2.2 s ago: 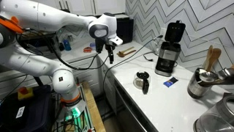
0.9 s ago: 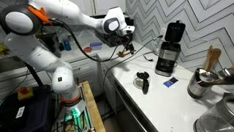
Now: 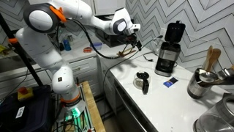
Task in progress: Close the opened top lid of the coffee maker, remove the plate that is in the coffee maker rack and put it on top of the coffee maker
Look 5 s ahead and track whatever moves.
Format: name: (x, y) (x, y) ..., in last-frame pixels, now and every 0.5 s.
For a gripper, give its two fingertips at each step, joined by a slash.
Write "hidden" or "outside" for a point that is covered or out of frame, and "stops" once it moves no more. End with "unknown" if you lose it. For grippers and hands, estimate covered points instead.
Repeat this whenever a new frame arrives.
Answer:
gripper: (141, 50)/(135, 48) (150, 46)/(142, 45) (157, 41)/(149, 42) (162, 36)/(154, 38) (163, 34)/(155, 37) (167, 29)/(159, 33) (169, 27)/(163, 30) (172, 28)/(165, 31) (172, 30)/(166, 31) (173, 30)/(167, 31) (173, 31)/(168, 32)

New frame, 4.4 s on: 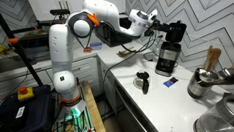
black coffee maker lid: (176, 33) (176, 34) (176, 35) (176, 35) (176, 35) (176, 36) (175, 39) (172, 45) stops
gripper: (173, 30)/(167, 31) (173, 31)/(168, 32) (170, 30)/(167, 32) (167, 32)/(165, 32) (170, 31)/(166, 30) (174, 31)/(171, 30) (174, 35)/(172, 33) (170, 41)/(170, 38) (163, 46)/(163, 42) (152, 49)/(150, 44) (147, 51)/(145, 46)

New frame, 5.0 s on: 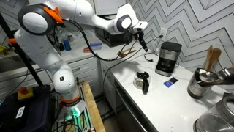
gripper: (147, 51)/(145, 46) (151, 55)/(149, 49) (153, 65)/(152, 56) (153, 66)/(152, 57) (156, 72)/(156, 62) (159, 77)/(160, 66) (161, 78)/(161, 67) (162, 78)/(162, 67) (163, 77)/(162, 67) (162, 77)/(160, 67) (165, 75)/(162, 66)

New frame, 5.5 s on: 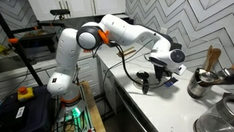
small silver plate: hidden hidden hidden hidden hidden hidden hidden (156, 66) (155, 61) (156, 55) (159, 48)
gripper: (166, 74)/(164, 66) (166, 72)/(165, 67) (166, 71)/(166, 70) (166, 70)/(166, 70) (167, 70)/(167, 70) (164, 73)/(164, 72) (160, 73)/(160, 73) (153, 68)/(153, 68) (151, 62)/(151, 62) (152, 56)/(152, 55) (154, 50)/(154, 49)

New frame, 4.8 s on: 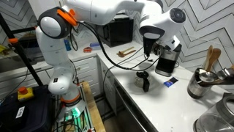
small silver plate: (158, 50) (162, 45) (167, 41) (169, 42) (171, 43) stops
gripper: (153, 51)/(153, 51) (157, 47)/(157, 47) (165, 43)/(165, 43) (171, 44)/(171, 43) (171, 46)/(171, 46) (171, 48)/(171, 48) (170, 49)/(171, 44) (171, 49)/(172, 38) (168, 51)/(166, 42) (162, 48)/(156, 41) (159, 40)/(152, 34)

